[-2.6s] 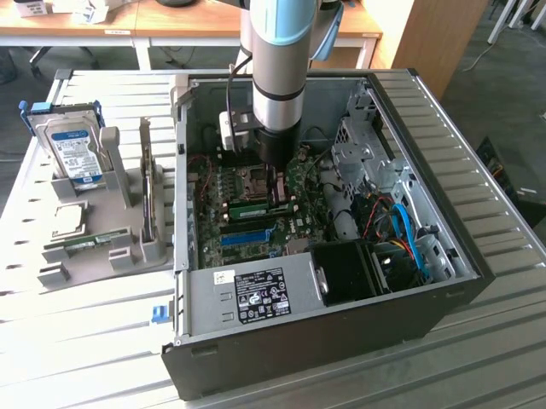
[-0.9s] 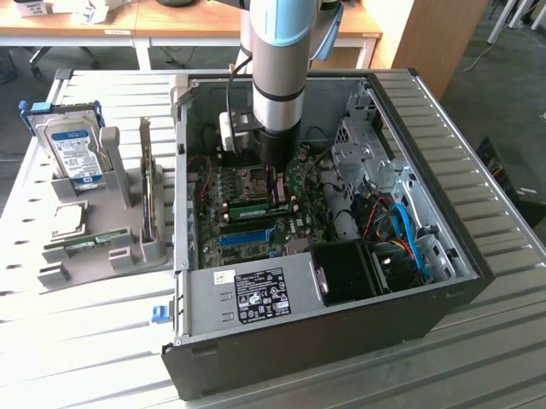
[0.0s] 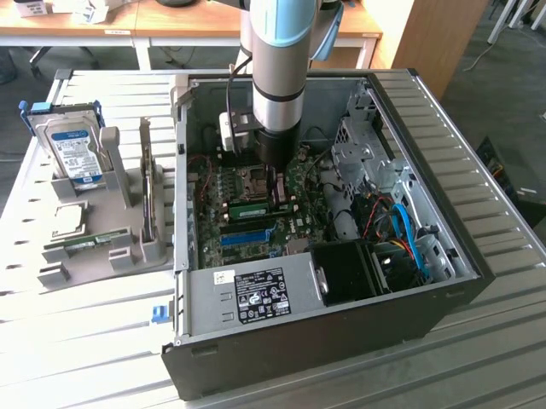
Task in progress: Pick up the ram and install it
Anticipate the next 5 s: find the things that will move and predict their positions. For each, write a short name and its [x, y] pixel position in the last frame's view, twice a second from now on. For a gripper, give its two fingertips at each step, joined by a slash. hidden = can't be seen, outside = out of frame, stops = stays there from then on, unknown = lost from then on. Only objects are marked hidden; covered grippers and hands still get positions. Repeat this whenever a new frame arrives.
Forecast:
black two-finger gripper: [275, 212]/[273, 202] [275, 211]/[273, 200] [275, 207]/[273, 196] [276, 200]/[274, 189] [277, 195]/[275, 184] [278, 189]/[275, 178] [279, 183]/[276, 173] [280, 178]/[277, 167] [281, 174]/[278, 164] stops

